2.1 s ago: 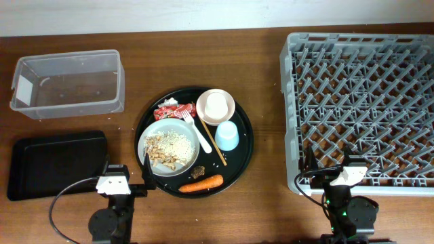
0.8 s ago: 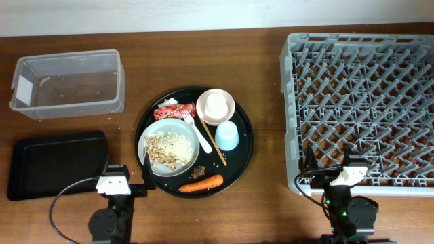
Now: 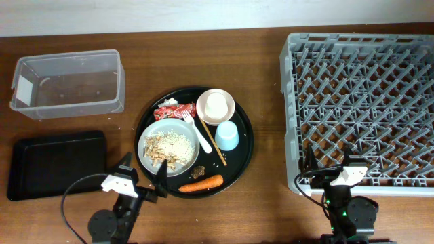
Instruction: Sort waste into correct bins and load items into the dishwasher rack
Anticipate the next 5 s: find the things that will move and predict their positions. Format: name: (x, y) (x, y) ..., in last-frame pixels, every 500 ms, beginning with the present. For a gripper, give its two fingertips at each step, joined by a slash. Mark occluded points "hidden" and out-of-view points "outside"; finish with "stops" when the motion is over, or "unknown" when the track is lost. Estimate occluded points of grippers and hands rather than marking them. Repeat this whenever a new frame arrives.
light grey plate: (169, 147) (169, 147) (169, 147) (169, 147) (169, 147) (168, 147) (163, 140) (151, 127) (82, 131) (55, 141) (51, 138)
rice and food scraps: (168, 148) (168, 148) (168, 148) (168, 148) (168, 148) (168, 148) (161, 142) (148, 129) (87, 139) (63, 165) (62, 172)
robot's left gripper: (130, 152)/(164, 159) (135, 142)/(168, 153) (161, 119)/(194, 122) (186, 146)/(208, 149) (191, 151)/(205, 153) (194, 148)/(202, 149) (194, 148)/(194, 148) (190, 135)/(190, 135) (112, 110)/(112, 110) (63, 122)/(63, 122) (46, 125)/(46, 125)

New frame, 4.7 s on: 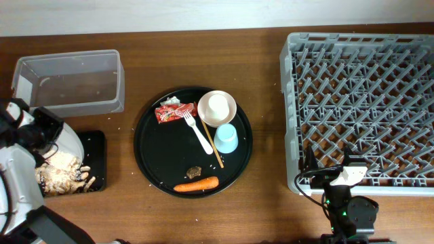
light grey plate: (53, 143) (51, 136) (48, 134) (44, 133) (45, 131) (58, 125) (108, 120) (153, 138) (163, 143) (166, 145) (166, 145)
robot's left gripper: (62, 121)/(62, 121) (41, 119)/(41, 119) (44, 121)/(44, 121) (41, 124)/(41, 124) (35, 114)/(35, 114) (47, 115)/(47, 115) (121, 102)/(121, 102) (190, 130)/(190, 130) (190, 139)/(194, 139) (186, 133)/(196, 133) (191, 152)/(201, 153)

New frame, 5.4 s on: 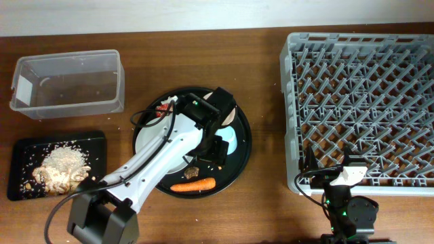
crumpled white tissue: (171, 102) hidden hidden (171, 102) (171, 102) (171, 102) (171, 102) (171, 102) (171, 103) (170, 106) (165, 110)
robot's left gripper: (182, 153)/(216, 161) (149, 150)/(184, 150) (157, 161)/(193, 163) (181, 171)/(209, 173) (189, 180)/(213, 190) (185, 179)/(213, 191) (184, 178)/(215, 191) (183, 179)/(212, 193) (185, 180)/(207, 192) (186, 185)/(202, 193) (191, 186)/(203, 192)

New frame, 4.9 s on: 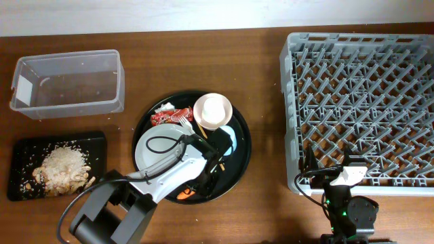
orange carrot: (197, 185) (198, 184) (199, 183) (201, 182) (149, 164) (78, 143) (70, 156) stops
robot's left gripper: (191, 185)/(203, 191) (194, 181)/(206, 186) (194, 184)/(205, 189) (196, 182)/(203, 186) (178, 160)/(185, 161) (66, 149)/(72, 143) (63, 165)/(72, 151) (87, 139)/(98, 126) (188, 179)/(204, 174) (190, 178)/(205, 170) (190, 182)/(204, 173)

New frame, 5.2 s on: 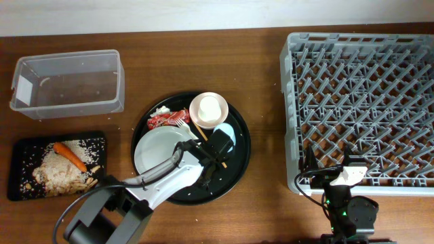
red snack wrapper: (168, 119) (168, 119) (168, 119) (168, 119) (168, 119) (168, 119) (168, 119) (168, 119) (170, 119) (171, 119) (170, 105)
robot's left gripper: (193, 182)/(207, 174) (197, 178)/(205, 173) (182, 156)/(190, 151) (76, 147)/(78, 137) (76, 161)/(78, 147) (89, 137)/(99, 122) (161, 127)/(194, 128) (149, 100)/(176, 114) (157, 108)/(171, 116) (165, 114)/(165, 114) (165, 101)/(165, 101)

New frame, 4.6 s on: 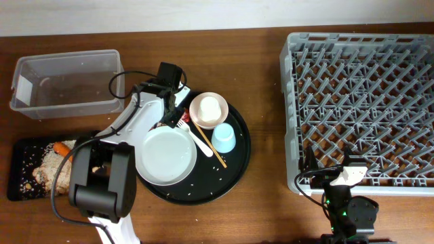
red snack wrapper: (171, 119) (150, 99) (74, 77) (100, 91) stops
crumpled white tissue: hidden (161, 115) (161, 115) (161, 115) (161, 115) (161, 117) hidden hidden hidden (87, 99) hidden
robot's left gripper: (165, 115)/(165, 115) (165, 99)/(165, 99) (67, 75)/(67, 73) (110, 63)/(126, 55) (152, 109)/(172, 105) (154, 111)/(171, 107) (161, 112)/(161, 112) (100, 64)/(100, 64) (56, 78)/(79, 59) (69, 76)/(99, 62) (74, 81)/(106, 68)

